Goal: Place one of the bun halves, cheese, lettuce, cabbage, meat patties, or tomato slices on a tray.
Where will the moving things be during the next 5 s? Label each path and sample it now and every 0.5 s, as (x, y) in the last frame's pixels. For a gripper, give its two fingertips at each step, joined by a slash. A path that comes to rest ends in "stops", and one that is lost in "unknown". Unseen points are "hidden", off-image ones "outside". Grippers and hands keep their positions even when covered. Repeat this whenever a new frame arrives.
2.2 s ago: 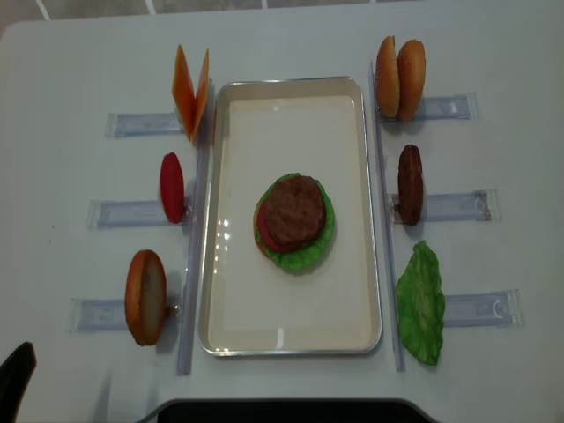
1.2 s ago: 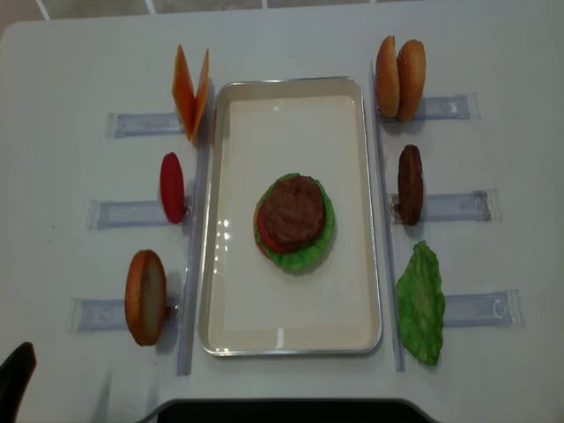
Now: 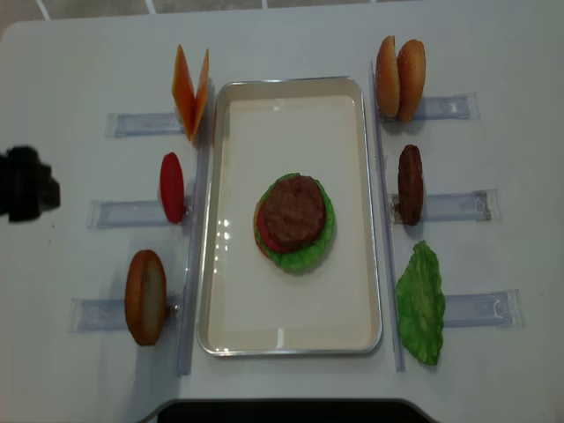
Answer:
orange cheese slice: (201, 94) (201, 94) (201, 94) (201, 94) (203, 87) (205, 78) (207, 70) (210, 89) (227, 173) (259, 176) (290, 179)
black robot gripper: (7, 210)/(57, 204) (79, 84)/(127, 79) (122, 68)/(168, 63) (164, 52)/(209, 46) (181, 50)/(215, 46) (191, 51)/(212, 49) (202, 53)/(210, 52) (205, 80)/(212, 78) (221, 165)/(229, 164) (252, 170)/(259, 167) (282, 175)/(289, 170)

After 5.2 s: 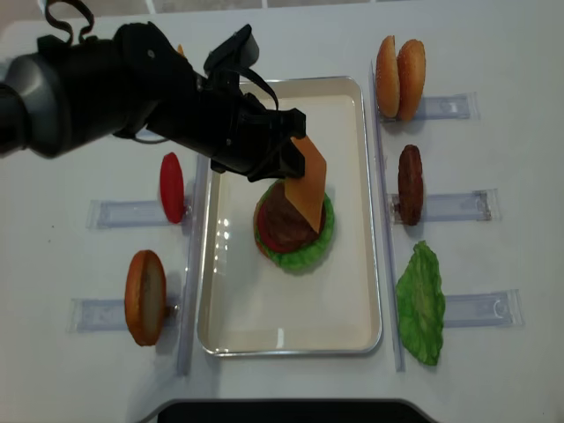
orange cheese slice: (305, 181) (303, 190) (303, 196) (298, 203) (293, 211) stops
black robot gripper: (297, 177)/(303, 171) (295, 186)/(301, 179) (297, 190)/(303, 184) (256, 182)/(279, 180) (215, 174)/(254, 175) (152, 167)/(193, 168) (75, 161)/(109, 158) (0, 154)/(27, 148) outside outside (0, 347)/(4, 340)

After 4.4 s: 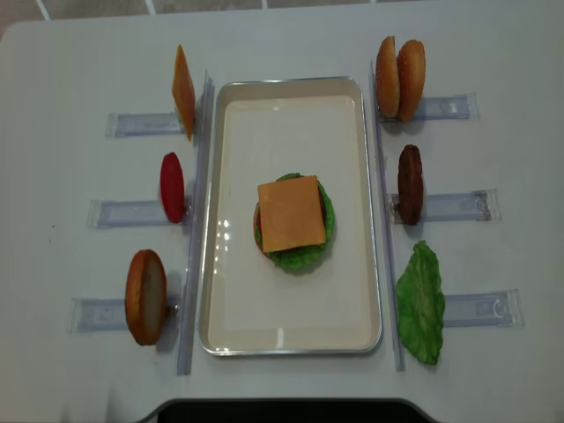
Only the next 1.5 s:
black robot gripper: outside (0, 348)/(2, 341) (0, 342)/(12, 338) (0, 342)/(13, 338)

